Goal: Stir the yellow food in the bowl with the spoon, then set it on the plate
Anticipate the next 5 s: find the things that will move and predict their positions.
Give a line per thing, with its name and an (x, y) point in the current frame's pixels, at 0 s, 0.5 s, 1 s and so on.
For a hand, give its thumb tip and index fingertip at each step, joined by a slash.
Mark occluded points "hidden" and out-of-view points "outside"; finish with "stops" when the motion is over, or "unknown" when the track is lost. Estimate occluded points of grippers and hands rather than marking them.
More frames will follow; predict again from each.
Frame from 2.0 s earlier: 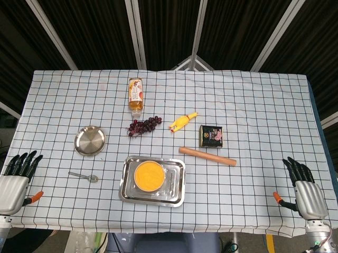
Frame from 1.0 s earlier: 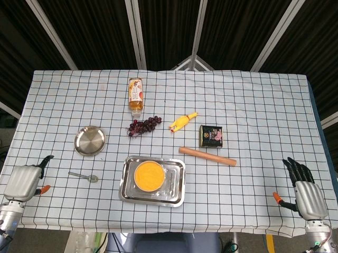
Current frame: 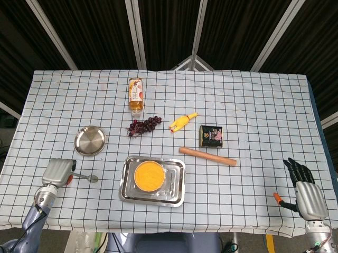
metal spoon: (84, 177) (84, 177) (85, 176) (86, 176) (88, 174) (98, 168) (124, 168) (140, 171) (143, 172) stops
left robot hand: (72, 176)/(73, 170) (74, 177)/(75, 172) (75, 176)/(76, 172) (77, 176)/(77, 171) (78, 172)/(79, 168) (88, 166)/(89, 162) (114, 165)/(115, 161) (131, 168)/(132, 164) (127, 166)/(134, 152) (119, 161)/(125, 147) (129, 167)/(134, 156)

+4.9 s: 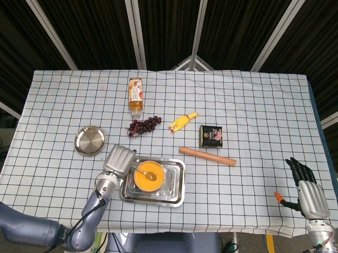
metal spoon: (143, 172) (143, 172) (143, 172) (143, 172) (143, 172) (143, 171) (142, 170) (143, 167) (145, 162) (147, 160) (148, 162)
left robot hand: (128, 167)/(134, 155) (132, 169)/(136, 160) (133, 169)/(135, 165) (133, 169)/(135, 165) (133, 169)/(135, 165) (134, 168)/(135, 165) (134, 166)/(136, 163) (137, 162)/(139, 159) (141, 154)/(144, 154) (144, 152)/(147, 153) (146, 153)/(149, 154)

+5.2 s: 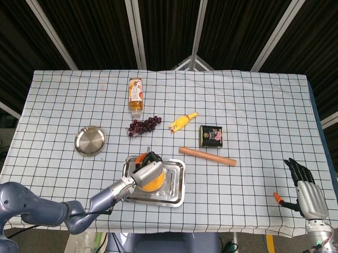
metal spoon: (149, 163) (153, 168) (149, 163) (149, 160) (152, 165) (152, 170) (150, 169) (151, 170) (149, 168) (148, 165) (152, 168)
left robot hand: (147, 153)/(149, 155) (153, 160)/(155, 161) (147, 154)/(150, 156) (147, 150)/(150, 152) (152, 156)/(155, 158) (152, 161)/(155, 163) (150, 160)/(152, 161) (150, 161)/(153, 163) (148, 159)/(151, 161) (147, 156)/(150, 158) (150, 160)/(153, 161)

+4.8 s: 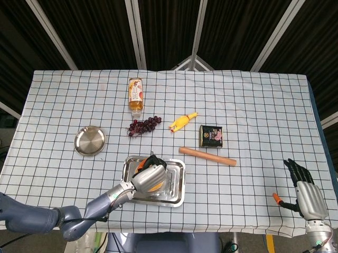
metal spoon: (151, 167) (151, 169) (148, 166) (146, 162) (149, 161) (152, 168) (153, 170) (148, 169) stops
left robot hand: (149, 158)/(152, 160) (150, 161)/(153, 162) (146, 158)/(148, 159) (143, 153)/(147, 154) (147, 152)/(151, 154) (151, 160)/(154, 161) (152, 161)/(154, 163) (146, 160)/(150, 162) (149, 159)/(151, 163) (154, 161)/(155, 165) (153, 160)/(155, 164)

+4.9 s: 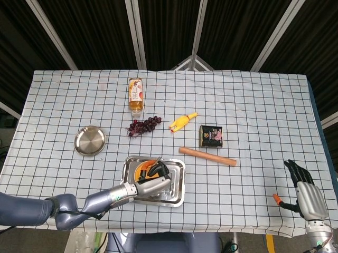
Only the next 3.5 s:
metal spoon: (152, 169) (146, 164) (111, 150) (82, 141) stops
left robot hand: (155, 161)/(156, 165) (148, 155)/(149, 159) (108, 147)/(109, 147) (73, 143)/(75, 139) (74, 144)/(76, 140) (73, 145)/(75, 135) (66, 147)/(69, 127) (59, 150)/(62, 126)

